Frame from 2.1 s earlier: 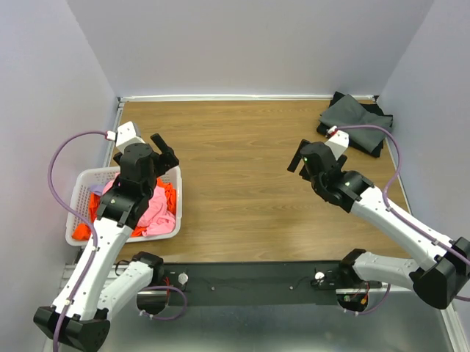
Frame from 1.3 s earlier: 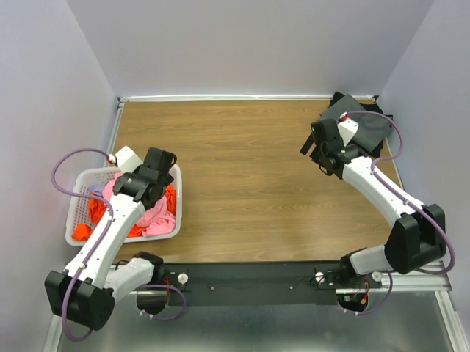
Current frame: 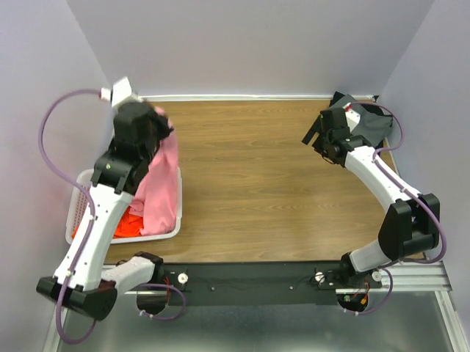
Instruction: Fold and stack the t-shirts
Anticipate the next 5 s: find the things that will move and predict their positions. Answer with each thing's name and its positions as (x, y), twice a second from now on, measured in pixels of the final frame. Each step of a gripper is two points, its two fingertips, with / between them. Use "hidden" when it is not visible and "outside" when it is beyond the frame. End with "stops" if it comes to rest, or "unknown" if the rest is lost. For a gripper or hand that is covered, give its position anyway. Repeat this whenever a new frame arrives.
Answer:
pink t-shirt: (155, 180) (233, 112) (264, 158) (257, 177) (257, 177) (255, 178) (249, 180) (250, 176) (254, 150) (264, 127) (274, 176)
robot's left gripper: (166, 114)/(166, 114) (223, 54)/(223, 54) (223, 149)/(243, 146) (252, 150)/(274, 153) (273, 169)/(289, 173) (276, 178)/(276, 178) (265, 168)/(265, 168) (265, 170)/(265, 170) (235, 101)/(235, 101) (210, 146)/(227, 143) (221, 173)/(239, 173)
robot's right gripper: (309, 141)/(329, 153) (315, 133)/(335, 147) (320, 141)/(340, 154) (317, 158)/(337, 171) (309, 168)/(328, 180) (298, 166)/(315, 177) (291, 169)/(301, 176) (286, 169)/(287, 169) (315, 107)/(315, 107) (328, 158)/(331, 160) (319, 172)/(335, 182)

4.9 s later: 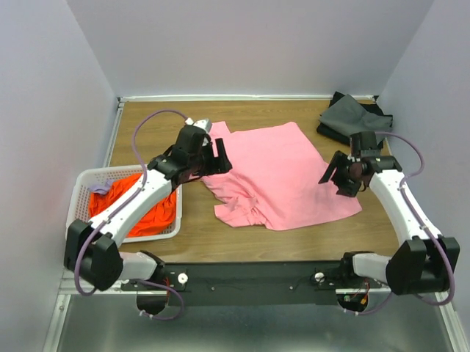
robot's left gripper: (212, 168)/(231, 166) (227, 198)/(245, 201) (223, 203)/(241, 206) (232, 192)/(249, 195) (230, 175)/(247, 177) (221, 188)/(233, 188) (226, 185)/(235, 185) (229, 188)/(231, 188) (230, 189)/(233, 189) (233, 192)/(233, 192) (218, 167)/(218, 167)

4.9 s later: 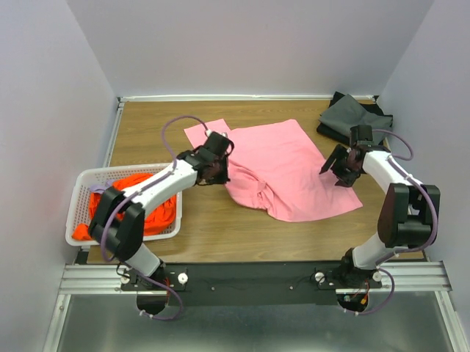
pink t-shirt: (279, 169) (271, 163) (263, 160) (263, 160) (263, 160) (258, 154) (256, 134) (265, 116) (277, 149) (283, 152) (289, 113)
robot's left gripper: (225, 180)/(225, 180) (204, 155)/(204, 155) (193, 150)/(193, 150) (193, 148)/(193, 148) (193, 147)/(193, 147) (193, 143)/(193, 143) (192, 84)/(192, 84) (159, 60)/(159, 60) (170, 52)/(170, 52) (211, 41)/(211, 41) (195, 39)/(195, 39)
robot's right gripper: (322, 173)/(335, 183) (327, 185)/(341, 195) (328, 194)/(342, 205) (331, 202)/(344, 212) (332, 209)/(342, 217) (338, 212)/(338, 212) (363, 119)/(363, 119) (401, 83)/(401, 83) (407, 75)/(407, 75) (377, 81)/(377, 81) (393, 68)/(393, 68)

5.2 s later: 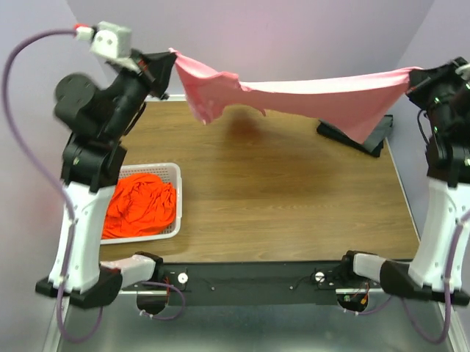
pink t-shirt: (291, 98) (288, 155) (281, 185) (274, 195) (272, 199) (272, 199) (272, 194) (273, 185) (273, 176) stops
robot's left gripper: (173, 52)/(173, 52) (134, 52)/(134, 52) (208, 56)/(208, 56) (225, 81)/(245, 84) (228, 139)/(250, 139) (221, 172)/(242, 170) (225, 169)/(245, 166) (228, 148)/(247, 145) (226, 137)/(245, 135) (217, 160)/(237, 159) (217, 169)/(237, 167)
robot's right gripper: (415, 71)/(415, 71) (469, 91)/(469, 91) (398, 123)/(398, 123) (351, 134)/(366, 145) (321, 147)/(340, 158) (314, 175)/(332, 185) (318, 176)/(336, 187) (320, 164)/(338, 174) (319, 158)/(337, 168) (304, 164)/(323, 172) (305, 178)/(324, 186)

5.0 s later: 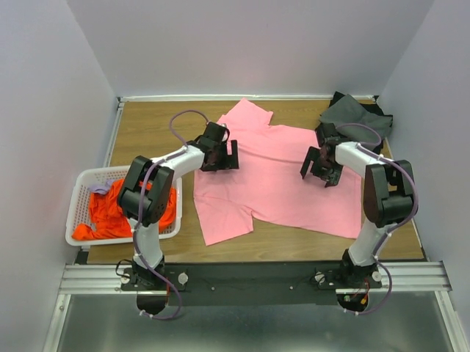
pink t-shirt: (273, 176) (276, 167) (278, 160) stops
robot's left gripper: (217, 169)/(237, 167) (221, 154)/(241, 153) (216, 142)/(237, 141) (207, 177)/(230, 176) (206, 205)/(221, 202) (209, 211)/(221, 209) (216, 210)/(216, 210) (217, 207)/(217, 207) (219, 201)/(219, 201) (218, 198)/(218, 198) (219, 190)/(219, 190)
robot's right gripper: (305, 178)/(324, 186) (307, 168)/(327, 176) (307, 159)/(326, 167) (307, 158)/(327, 167) (310, 176)/(330, 186) (312, 178)/(332, 189) (323, 183)/(342, 196) (345, 197)/(362, 213) (348, 208)/(357, 219) (352, 211)/(357, 218) (355, 214)/(355, 214)

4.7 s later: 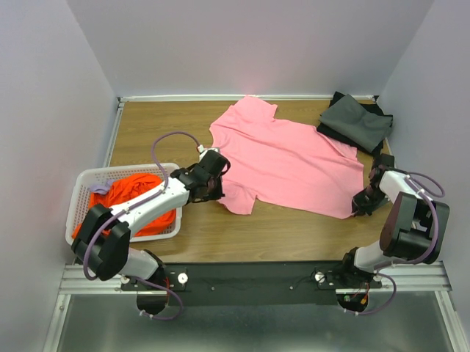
robot's left gripper: (219, 195)/(219, 195) (216, 191)/(216, 191) (209, 197)/(209, 197) (208, 204)/(208, 204) (210, 178)/(210, 178) (214, 147)/(214, 147) (217, 134)/(217, 134) (216, 132)/(216, 132) (218, 131)/(218, 131) (207, 129)/(229, 130) (198, 160)/(219, 159)
robot's right gripper: (355, 214)/(355, 215) (355, 217)/(355, 217) (353, 218)/(353, 218) (351, 220)/(351, 220) (349, 211)/(349, 211) (348, 194)/(348, 194) (349, 184)/(349, 184) (350, 180)/(350, 180) (352, 178)/(352, 178) (348, 170)/(357, 179) (348, 183)/(361, 196)

